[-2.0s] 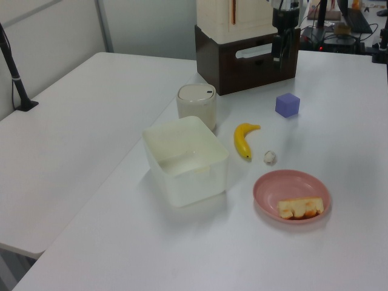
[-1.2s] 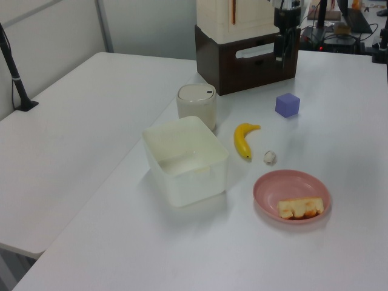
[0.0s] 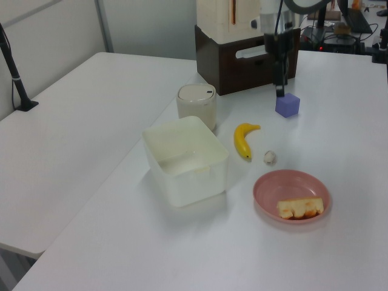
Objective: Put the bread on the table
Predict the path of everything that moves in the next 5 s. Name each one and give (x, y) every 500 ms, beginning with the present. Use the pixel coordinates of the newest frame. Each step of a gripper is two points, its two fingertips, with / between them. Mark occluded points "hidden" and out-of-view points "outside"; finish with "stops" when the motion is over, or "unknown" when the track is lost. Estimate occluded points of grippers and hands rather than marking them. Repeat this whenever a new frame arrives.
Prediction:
toasted bread piece: (301, 208) (301, 208) (302, 206) (296, 194) (261, 162) (260, 165) (261, 165) (261, 165) (263, 168) (266, 179) (274, 196)
pink plate: (292, 196) (292, 196) (293, 197) (293, 192) (275, 165) (275, 165) (275, 165) (275, 165) (277, 168) (282, 179) (291, 195)
gripper: (285, 84)/(281, 95) (276, 138)/(278, 155) (283, 199)/(285, 221) (283, 211)/(283, 222) (275, 169)/(275, 173) (278, 161)/(277, 174) (280, 163)/(279, 178) (283, 183)/(283, 194) (281, 188)/(282, 192) (285, 199)/(285, 201) (299, 223)/(300, 225)

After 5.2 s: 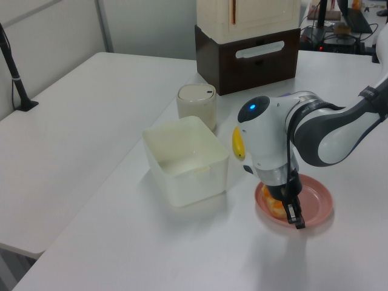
toasted bread piece: (276, 201) (271, 186) (268, 161) (262, 134) (255, 118) (277, 114) (279, 113) hidden hidden hidden (279, 113)
pink plate: (294, 200) (288, 195) (277, 184) (270, 172) (270, 172) (270, 172) (270, 172) (272, 173) (278, 179) (283, 192) (296, 206)
gripper: (300, 225)/(301, 227) (283, 193)/(283, 216) (273, 167)/(269, 187) (270, 106)/(264, 118) (287, 81)/(283, 92) (285, 112)/(287, 125) (283, 144)/(291, 162) (283, 162)/(291, 182) (286, 177)/(296, 199) (291, 189)/(303, 214) (295, 205)/(307, 232)

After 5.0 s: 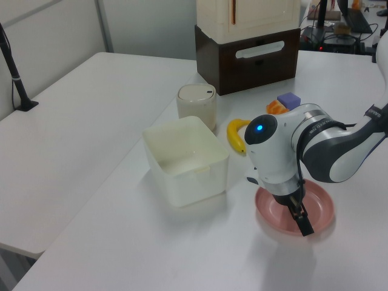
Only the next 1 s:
pink plate: (295, 206) (307, 207) (307, 207)
gripper: (295, 205)/(307, 232) (283, 187)/(290, 213) (264, 138)/(261, 160)

